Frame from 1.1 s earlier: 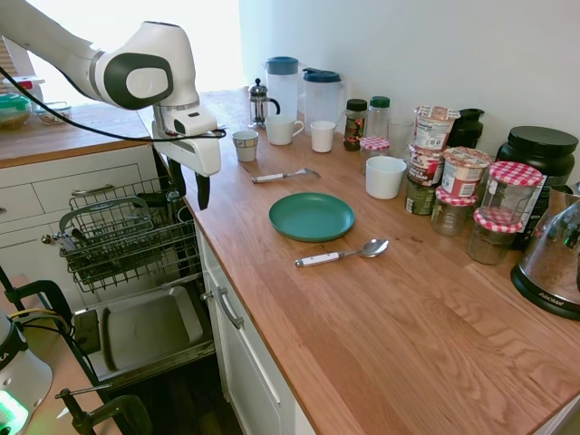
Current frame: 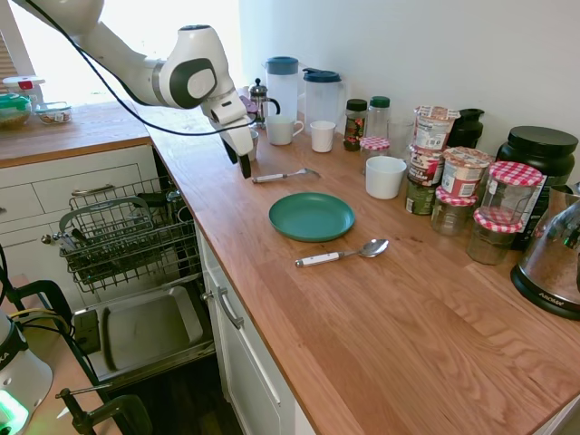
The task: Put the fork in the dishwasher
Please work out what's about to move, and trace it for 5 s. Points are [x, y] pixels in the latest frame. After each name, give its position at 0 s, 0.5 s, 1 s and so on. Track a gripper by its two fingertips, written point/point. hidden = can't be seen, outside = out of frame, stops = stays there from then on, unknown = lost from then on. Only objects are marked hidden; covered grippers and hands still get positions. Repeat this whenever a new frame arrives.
white-handled fork: [284, 176] [284, 176] [284, 176] [284, 176] [284, 176] [283, 175] [260, 165] [225, 150] [179, 147] [129, 154] [108, 167]
gripper: [249, 176]/[237, 162] [272, 180]/[264, 167] [273, 184]/[267, 171] [274, 183]/[269, 173] [272, 181]/[268, 175] [270, 178]/[269, 176] [254, 158]/[253, 157] [221, 139]/[219, 138] [171, 134]/[169, 133] [127, 137]/[124, 136] [106, 151]/[103, 150]

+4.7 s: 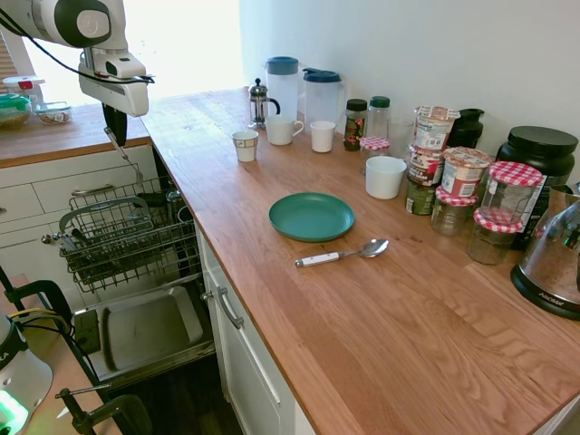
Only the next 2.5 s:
white-handled fork: [124, 155] [100, 173] [104, 190] [111, 206] [118, 223] [123, 227]
gripper: [123, 142]/[120, 140] [97, 157]/[94, 156] [98, 180]/[96, 179] [109, 199]/[107, 197] [114, 214]/[112, 213] [120, 218]/[118, 217]

